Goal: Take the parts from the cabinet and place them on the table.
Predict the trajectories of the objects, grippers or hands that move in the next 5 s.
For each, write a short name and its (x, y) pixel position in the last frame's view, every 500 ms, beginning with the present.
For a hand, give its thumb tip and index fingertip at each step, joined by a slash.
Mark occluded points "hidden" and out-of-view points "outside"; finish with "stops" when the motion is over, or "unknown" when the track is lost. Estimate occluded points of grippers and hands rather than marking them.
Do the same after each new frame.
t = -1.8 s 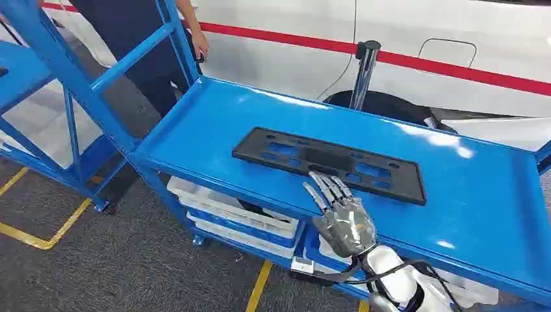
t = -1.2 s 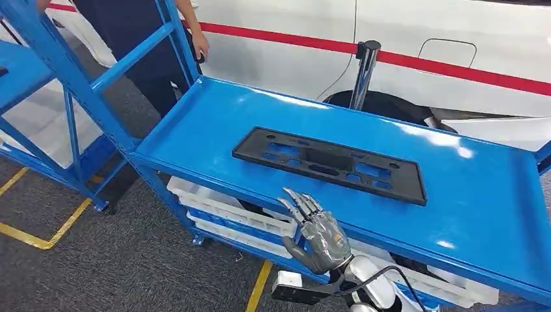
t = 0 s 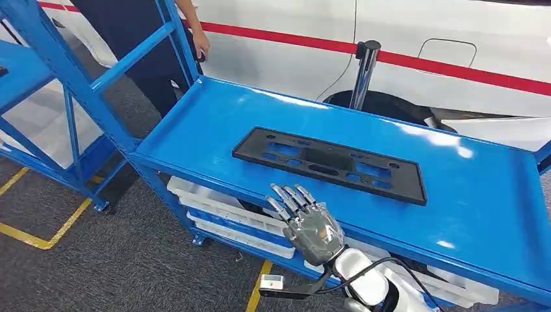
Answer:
right robot hand: (287, 232)/(266, 198) (286, 224)/(263, 190) (293, 225)/(270, 192) (300, 226)/(278, 194) (322, 211)/(303, 177) (334, 204)/(316, 170) (337, 204)/(319, 170) (346, 204)/(330, 171) (354, 203)/(340, 169) (368, 199)/(357, 165) (374, 198)/(366, 170)

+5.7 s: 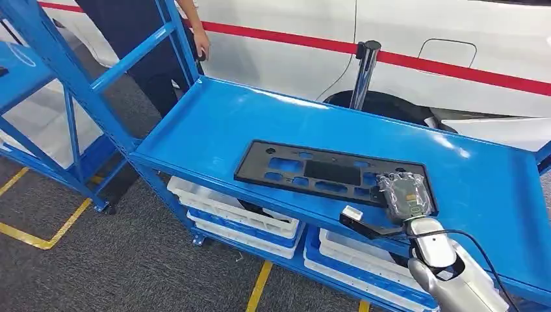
black license plate holder: (334, 176) (431, 117) (503, 119) (530, 139) (527, 159) (524, 165) (522, 165) (521, 167) (519, 169) stops
right robot hand: (381, 196)/(379, 178) (392, 178)/(406, 169) (435, 163)/(454, 162) (472, 162)/(489, 164) (465, 179)/(481, 182) (460, 186)/(475, 189) (456, 186)/(471, 190) (451, 186)/(466, 190) (446, 188)/(460, 191) (439, 190)/(454, 192) (432, 191)/(448, 194)
bystander's hand: (200, 57)/(208, 60) (202, 58)/(209, 62) (204, 62)/(211, 68) (206, 66)/(212, 73) (206, 66)/(212, 73) (208, 65)/(213, 72) (203, 65)/(209, 72) (201, 61)/(207, 68) (201, 56)/(207, 63) (222, 51)/(228, 57) (257, 46)/(262, 52)

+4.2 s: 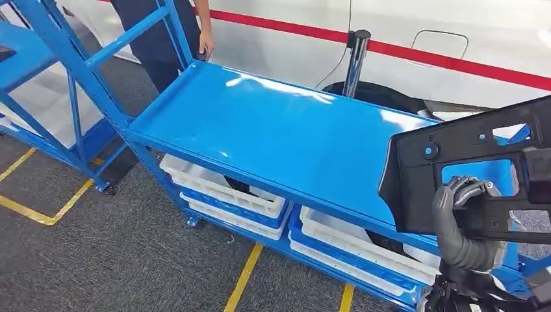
black license plate holder: (518, 170) (518, 170) (518, 172) (519, 174) (522, 175) (523, 176) (523, 176) stops
bystander's hand: (201, 53)/(208, 60) (236, 49)/(241, 55) (275, 44)/(279, 51) (323, 44)/(325, 52) (377, 51)/(378, 59) (437, 64)/(436, 73) (478, 78)/(475, 86) outside outside outside outside

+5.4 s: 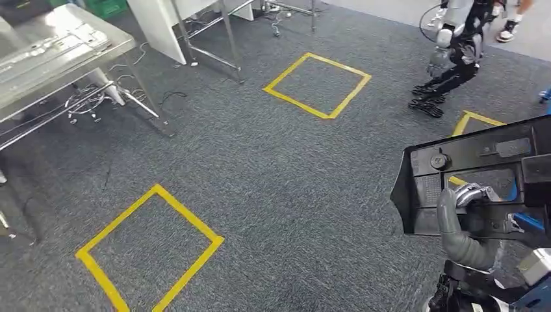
black license plate holder: (523, 181) (524, 182) (525, 183) (523, 182) (523, 181) (522, 179) (522, 179) (520, 175) (517, 168) (513, 164) (508, 151)
right robot hand: (447, 190)/(461, 196) (449, 192)/(463, 197) (450, 192)/(464, 198) (449, 190)/(463, 195) (448, 190)/(461, 195) (444, 190)/(457, 195) (444, 190)/(458, 195) (442, 188)/(456, 193) (438, 188)/(452, 191) (434, 186)/(448, 190) (429, 180)/(445, 188)

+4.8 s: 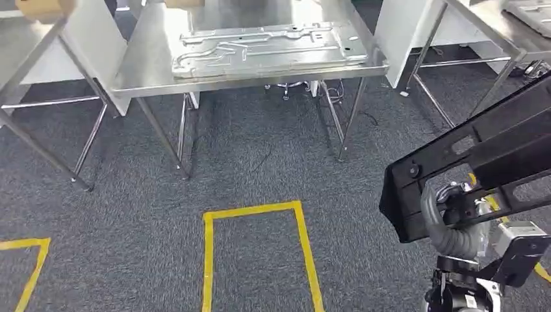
black license plate holder: (508, 155) (508, 144) (520, 125) (506, 119) (500, 107) (492, 99) (479, 89) (490, 84) (480, 81) (457, 79) (433, 76)
right robot hand: (428, 183)/(443, 190) (431, 177)/(448, 183) (449, 157)/(465, 163) (439, 148)/(454, 154) (432, 140)/(448, 146) (425, 135)/(442, 140) (417, 130)/(433, 132) (432, 123)/(447, 128) (430, 124)/(445, 126) (417, 129)/(432, 127) (403, 134)/(419, 128)

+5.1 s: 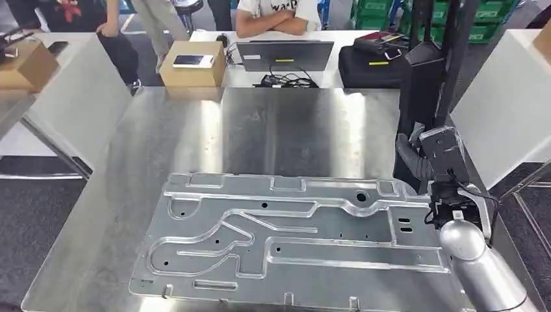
black license plate holder: (429, 76) (393, 86) (360, 109) (345, 141) (353, 142) (352, 129) (349, 143) (349, 159) (361, 177) (368, 190) (370, 189)
right robot hand: (400, 135)/(417, 128) (385, 143)/(398, 135) (390, 156)/(398, 143) (394, 177)/(397, 162) (399, 176)/(402, 160) (402, 166)/(405, 151) (399, 171)/(400, 155) (398, 178)/(398, 161) (407, 193)/(408, 176) (412, 204)/(414, 183) (412, 207)/(407, 165)

